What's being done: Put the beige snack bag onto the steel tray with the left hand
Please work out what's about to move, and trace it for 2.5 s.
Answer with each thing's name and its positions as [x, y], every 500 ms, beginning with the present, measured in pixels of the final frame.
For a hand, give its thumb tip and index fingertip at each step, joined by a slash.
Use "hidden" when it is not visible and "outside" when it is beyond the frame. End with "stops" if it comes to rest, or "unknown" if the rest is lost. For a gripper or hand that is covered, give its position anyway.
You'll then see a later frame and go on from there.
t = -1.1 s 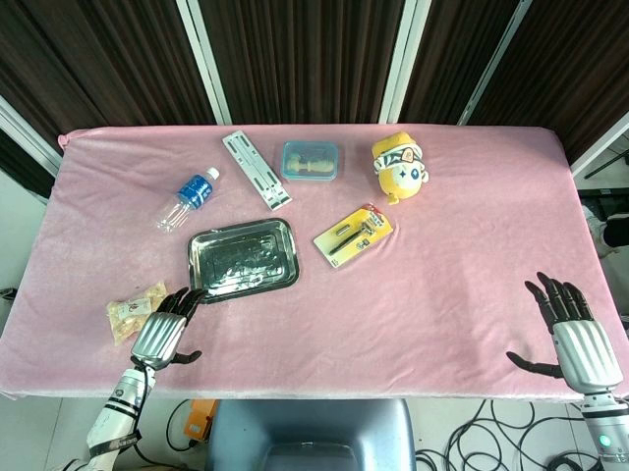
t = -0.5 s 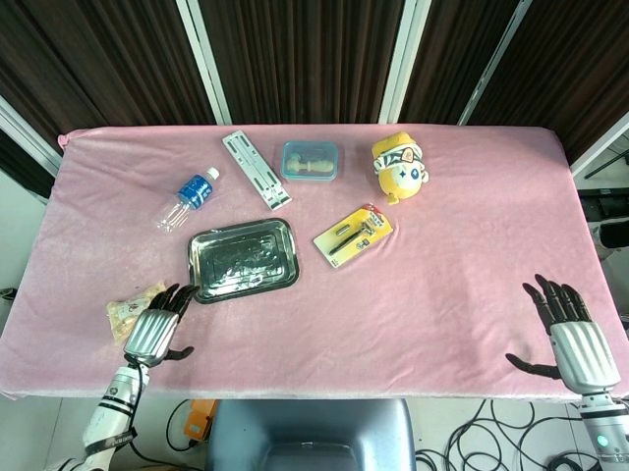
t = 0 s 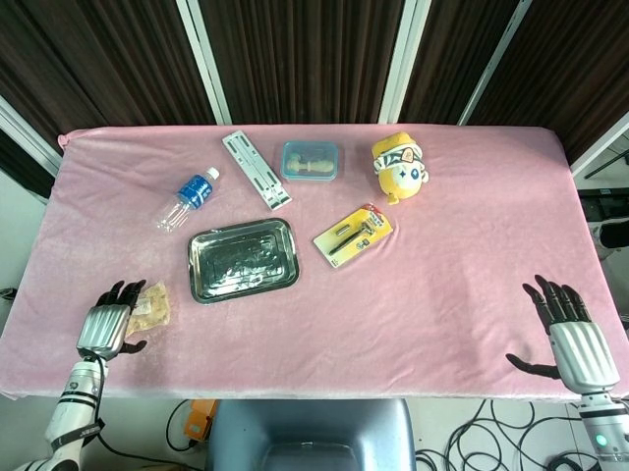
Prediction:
beige snack bag: [139, 311] [139, 311] [152, 306] [192, 285] [232, 270] [231, 278]
left hand: [146, 342]/[144, 281] [137, 339]/[135, 287] [147, 323]/[146, 297] [184, 300]/[185, 271] [221, 282]/[223, 247] [216, 290]/[215, 245]
right hand: [506, 355]/[523, 285] [505, 355]/[521, 285] [504, 356]/[520, 285] [502, 360]/[515, 288] [500, 364]/[510, 291] [498, 363]/[508, 290]

